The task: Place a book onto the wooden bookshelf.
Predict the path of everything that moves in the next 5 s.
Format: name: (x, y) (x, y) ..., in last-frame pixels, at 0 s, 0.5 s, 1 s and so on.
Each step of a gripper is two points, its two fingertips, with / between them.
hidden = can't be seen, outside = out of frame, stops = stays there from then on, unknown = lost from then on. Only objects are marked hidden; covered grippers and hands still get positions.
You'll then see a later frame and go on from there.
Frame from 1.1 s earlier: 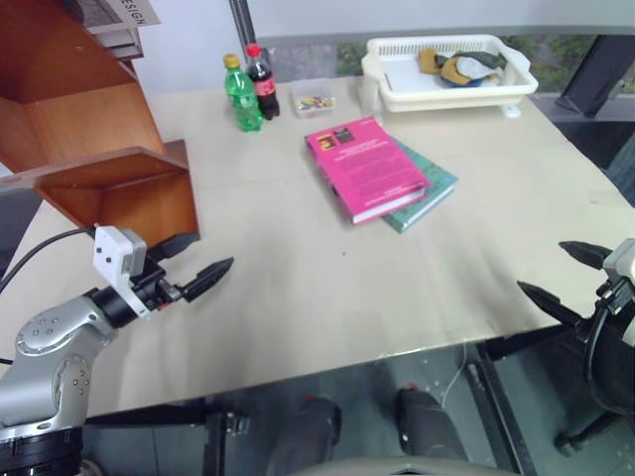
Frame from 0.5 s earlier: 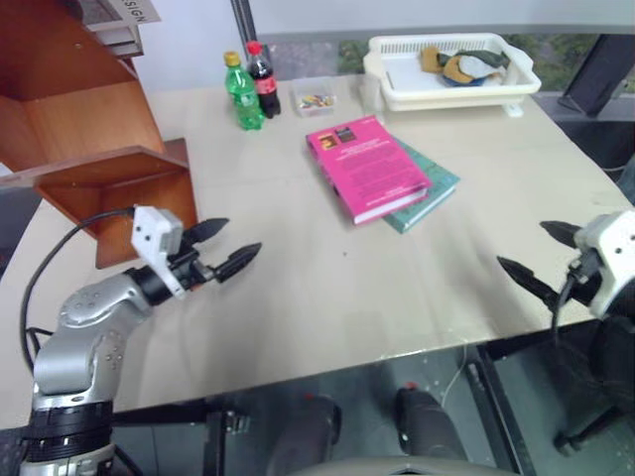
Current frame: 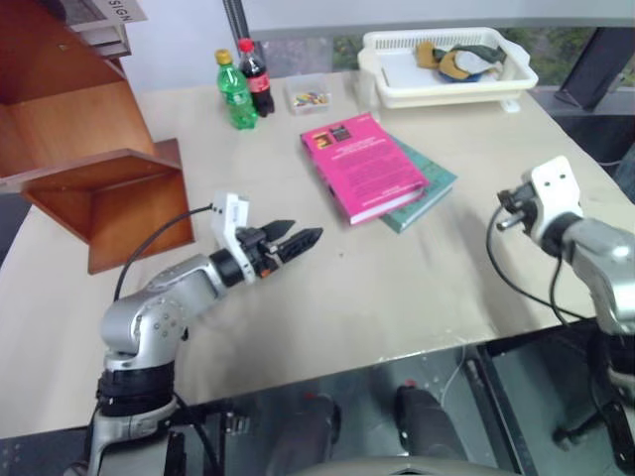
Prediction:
pink hardcover book: (364, 167) (368, 166) (372, 166) (376, 166) (372, 164) (322, 129) (253, 87) (76, 113) (45, 151) (57, 154) (82, 143)
left gripper: (323, 229)/(296, 221) (345, 208)/(326, 209) (359, 191)/(348, 201) (370, 181)/(359, 197) (361, 178)/(355, 194) (302, 164)/(296, 166) (193, 116)/(190, 91) (8, 129)/(4, 103) outside outside (157, 200)/(115, 144)
right gripper: (505, 224)/(527, 198) (474, 226)/(503, 191) (449, 246)/(486, 199) (443, 259)/(483, 211) (443, 257)/(486, 209) (429, 249)/(466, 200) (402, 233)/(429, 181) (385, 230)/(404, 176) (381, 232)/(399, 177) (380, 230)/(398, 174) (387, 229)/(404, 174)

